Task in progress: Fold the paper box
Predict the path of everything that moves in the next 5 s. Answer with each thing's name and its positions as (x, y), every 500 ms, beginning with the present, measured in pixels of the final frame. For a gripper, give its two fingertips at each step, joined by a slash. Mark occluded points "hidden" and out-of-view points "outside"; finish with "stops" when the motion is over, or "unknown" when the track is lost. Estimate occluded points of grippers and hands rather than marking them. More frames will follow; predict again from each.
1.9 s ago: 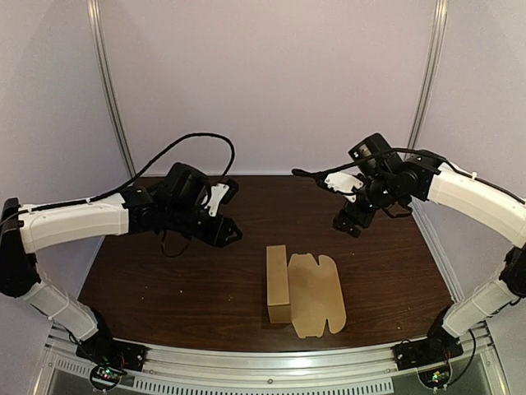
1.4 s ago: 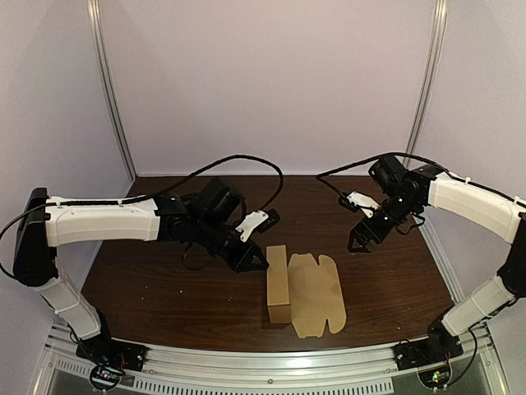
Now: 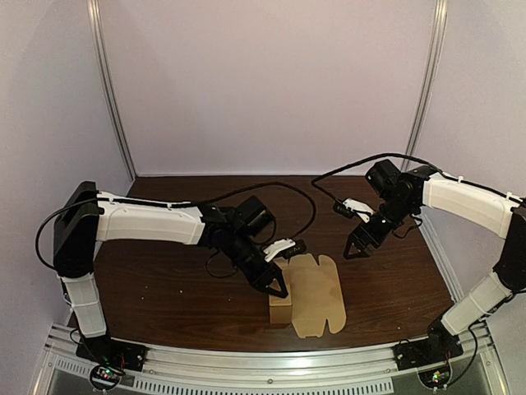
left gripper: (286, 296)/(286, 292) (263, 238)/(274, 226) (258, 228)/(272, 215) (268, 253)/(279, 244) (274, 275)/(283, 269) (265, 281)/(272, 275) (241, 287)/(250, 273) (228, 290)/(238, 272) (246, 285)/(254, 272) (263, 280)/(270, 273) (264, 283)/(270, 275)

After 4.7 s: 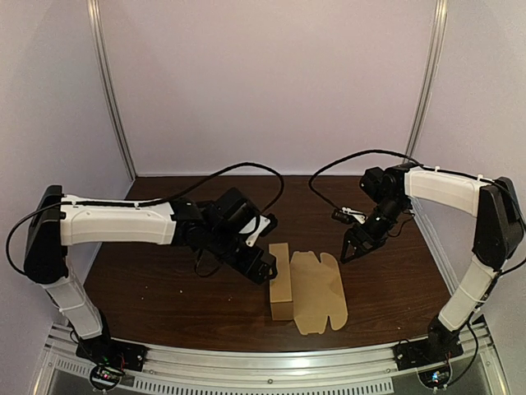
brown cardboard box: (305, 289) (307, 288) (310, 286) (311, 286) (311, 286) (312, 284) (313, 282) (316, 274) (309, 250) (302, 250) (296, 254)
left gripper: (270, 278)/(276, 273) (261, 285)/(267, 277) (252, 293)/(257, 280) (254, 287)/(258, 271) (276, 276)/(282, 269) (272, 282)/(278, 275) (266, 286)/(272, 278) (251, 287)/(258, 275) (226, 253)/(236, 236) (222, 231)/(235, 215) (244, 215)/(242, 195)
right gripper: (342, 263)/(345, 242) (332, 262)/(335, 242) (323, 262)/(326, 243) (325, 259)/(328, 242) (337, 263)/(340, 247) (336, 266)/(340, 249) (335, 264)/(339, 250) (335, 256)/(339, 247) (329, 229)/(331, 225) (319, 226)/(322, 222) (314, 230)/(316, 226)

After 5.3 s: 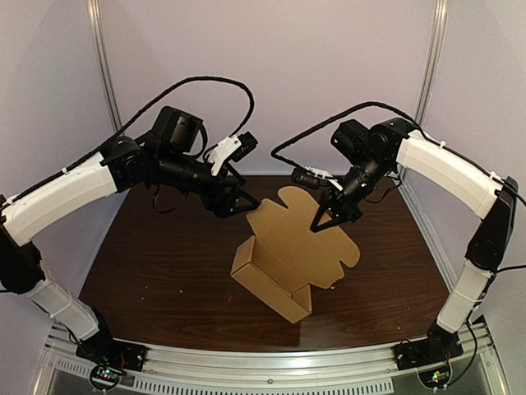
brown cardboard box: (293, 255) (294, 252) (299, 247) (303, 246) (307, 251) (303, 250) (300, 251) (298, 250) (292, 243) (284, 232) (299, 238)
left gripper: (259, 207)/(245, 182) (264, 215)/(264, 209) (273, 215)/(273, 210) (271, 204)/(271, 200) (264, 194)/(264, 190) (275, 220)/(276, 215) (268, 214)/(269, 210) (267, 210)/(267, 207) (272, 202)/(272, 198) (271, 202)/(277, 192) (262, 163)/(262, 159)
right gripper: (311, 230)/(314, 226) (314, 227)/(316, 223) (315, 223)/(318, 220) (320, 223)/(322, 219) (326, 227)/(329, 223) (320, 226)/(323, 222) (316, 228)/(318, 224) (315, 227)/(317, 223) (310, 220)/(313, 217) (305, 212)/(308, 209) (319, 217)/(322, 213)

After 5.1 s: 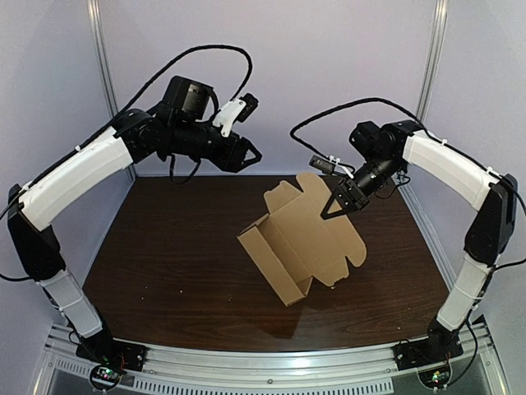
brown cardboard box: (301, 239) (298, 246) (294, 242) (293, 243) (293, 243) (296, 246) (296, 249) (293, 244) (288, 218) (288, 193) (294, 186)
left gripper: (261, 158)/(261, 155) (269, 196)/(269, 193) (267, 205)/(268, 201) (250, 181)/(250, 178) (264, 201)/(265, 197) (273, 215)/(275, 211) (282, 224)/(283, 220) (285, 222)/(286, 218) (274, 199)/(274, 194) (269, 178)/(267, 174) (272, 172)/(270, 169)
right gripper: (321, 217)/(324, 214) (317, 224)/(320, 220) (314, 219)/(316, 215) (313, 220)/(316, 215) (312, 219)/(315, 215) (315, 221)/(317, 217) (315, 223)/(318, 219) (320, 222)/(323, 217) (342, 213)/(346, 204) (339, 185)/(342, 180) (333, 175)/(335, 171)

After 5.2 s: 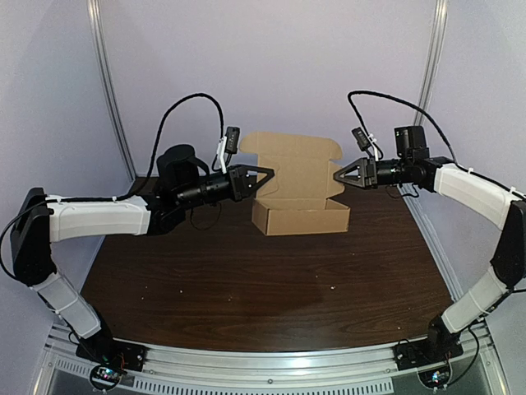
brown cardboard box: (298, 187) (299, 198) (290, 207) (295, 203) (302, 199) (305, 195) (308, 201) (310, 216) (312, 230) (314, 233) (313, 226)
left gripper: (275, 174)/(273, 170) (279, 186)/(278, 183) (274, 196)/(272, 193) (275, 191)/(273, 187) (280, 185)/(278, 182) (283, 182)/(281, 179) (279, 184)/(278, 180) (271, 189)/(270, 185) (263, 195)/(262, 191) (259, 211)/(258, 207) (265, 206)/(263, 202)
right gripper: (333, 177)/(335, 174) (324, 191)/(326, 187) (331, 192)/(332, 188) (348, 187)/(350, 184) (348, 195)/(351, 189) (341, 194)/(344, 189) (337, 197)/(339, 193) (337, 208)/(339, 204) (338, 217)/(340, 213) (339, 220)/(341, 215) (339, 213)/(341, 209)

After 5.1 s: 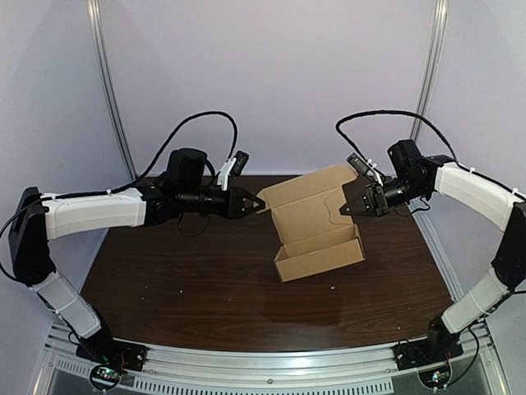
brown cardboard box: (313, 225) (316, 229) (297, 238) (281, 247) (286, 255) (284, 257) (284, 259) (282, 254) (284, 254) (280, 254) (280, 256)
left gripper: (265, 206)/(264, 202) (262, 206)/(261, 202) (255, 217)/(254, 213) (249, 228)/(249, 223) (251, 230)/(251, 226) (250, 233)/(250, 229) (240, 230)/(245, 223) (209, 221)/(226, 204) (190, 228)/(201, 207) (182, 223)/(193, 198) (192, 228)/(205, 202)
right gripper: (339, 212)/(341, 208) (343, 216)/(345, 211) (352, 204)/(352, 193) (353, 200)/(351, 181) (323, 223)/(317, 201) (304, 225)/(300, 206) (300, 223)/(299, 214) (303, 222)/(304, 217) (307, 222)/(308, 217) stops

